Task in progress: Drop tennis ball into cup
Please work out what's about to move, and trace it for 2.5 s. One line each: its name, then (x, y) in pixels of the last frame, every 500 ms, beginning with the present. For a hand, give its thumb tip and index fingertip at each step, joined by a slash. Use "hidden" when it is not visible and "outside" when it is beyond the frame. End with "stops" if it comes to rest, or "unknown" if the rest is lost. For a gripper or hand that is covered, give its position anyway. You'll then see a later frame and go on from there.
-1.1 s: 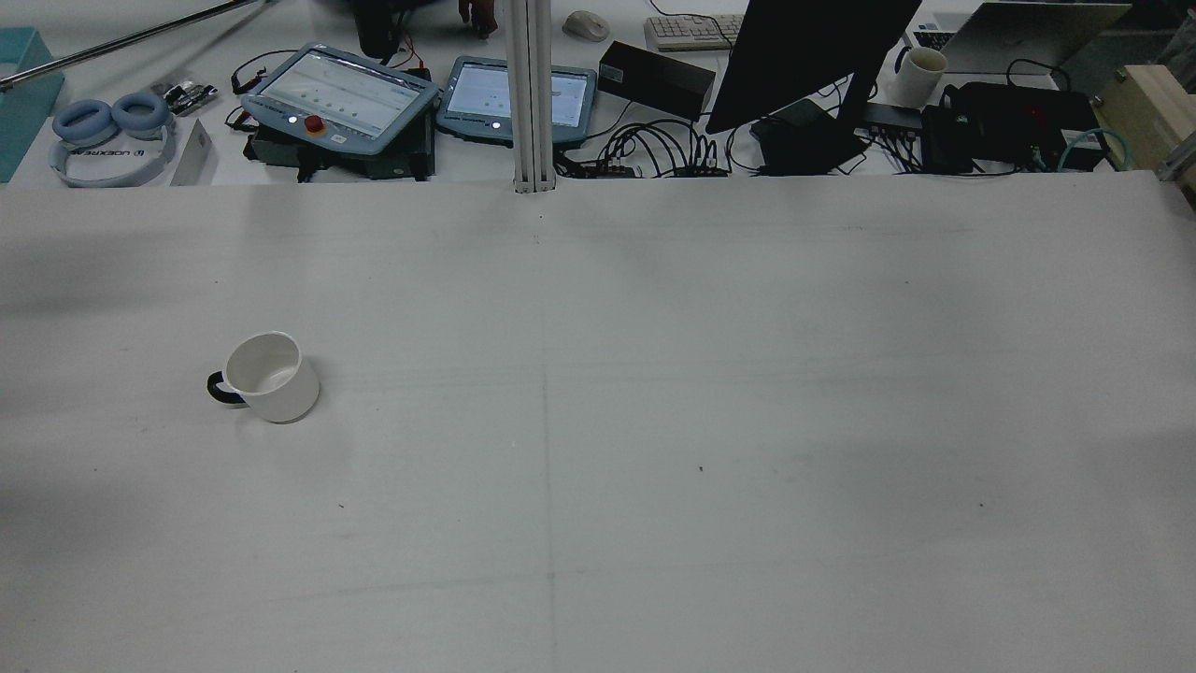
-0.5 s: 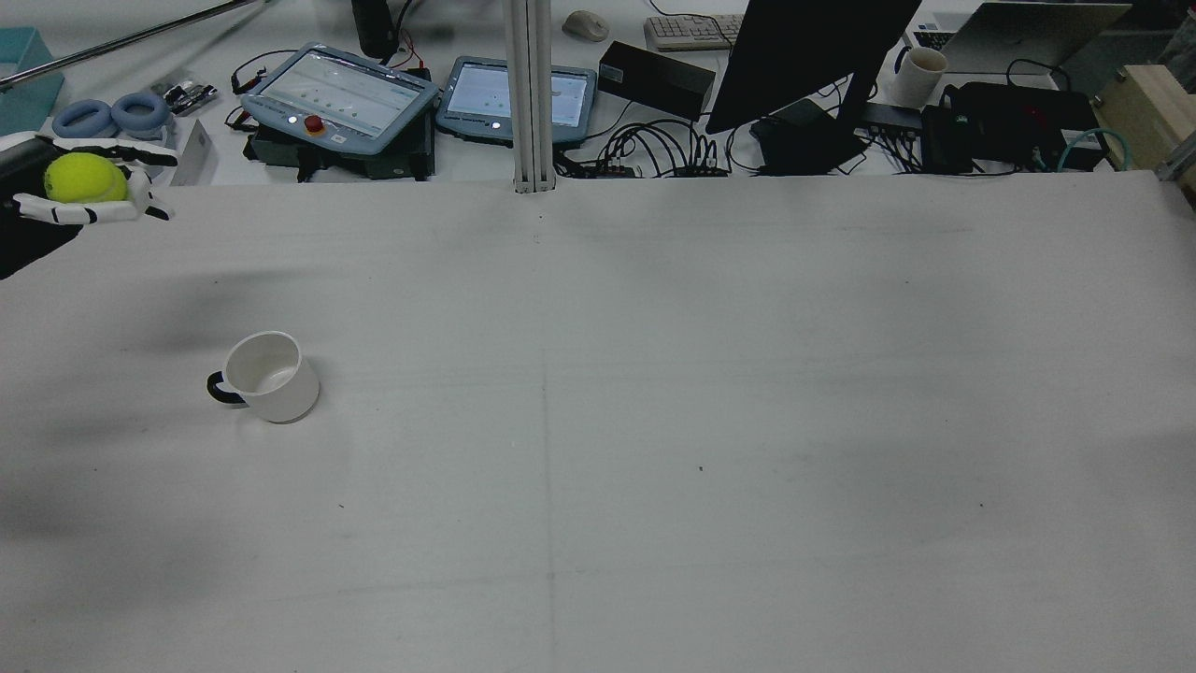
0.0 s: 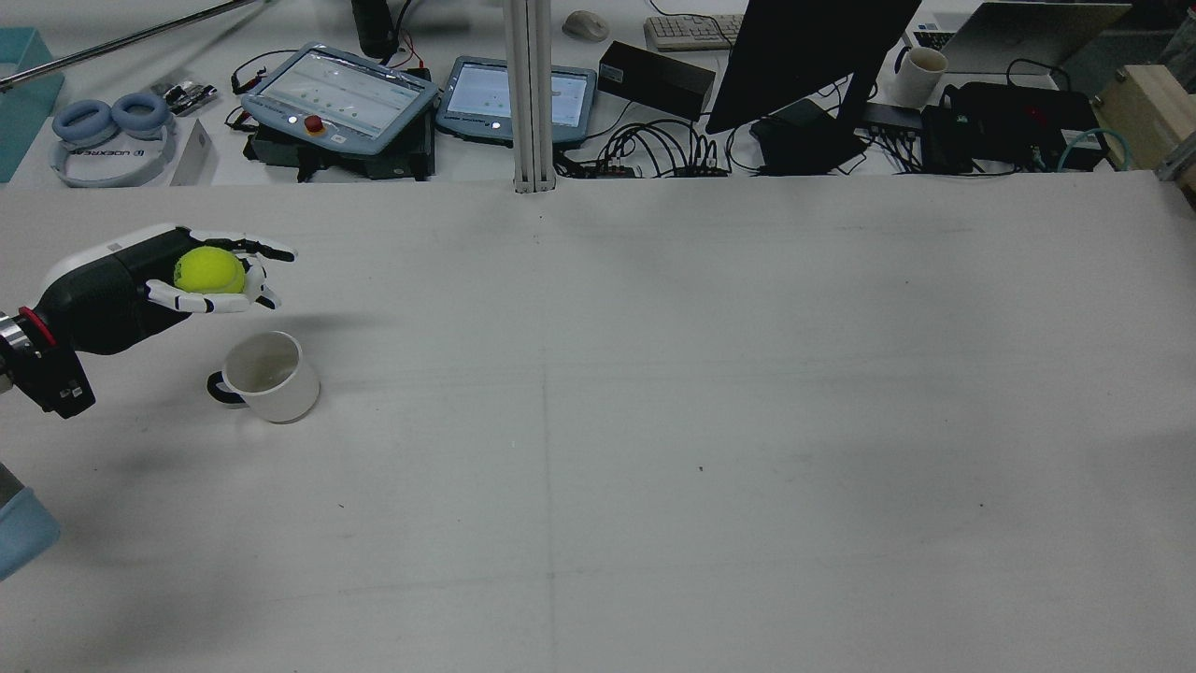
yellow tennis ball: (211, 279) (211, 282) (225, 307) (270, 376) stops
robot hand: (249, 303)/(295, 256) (247, 297)/(298, 253) (245, 314)/(289, 224) (246, 309)/(280, 210) (185, 217)/(206, 123) (36, 80)/(47, 0)

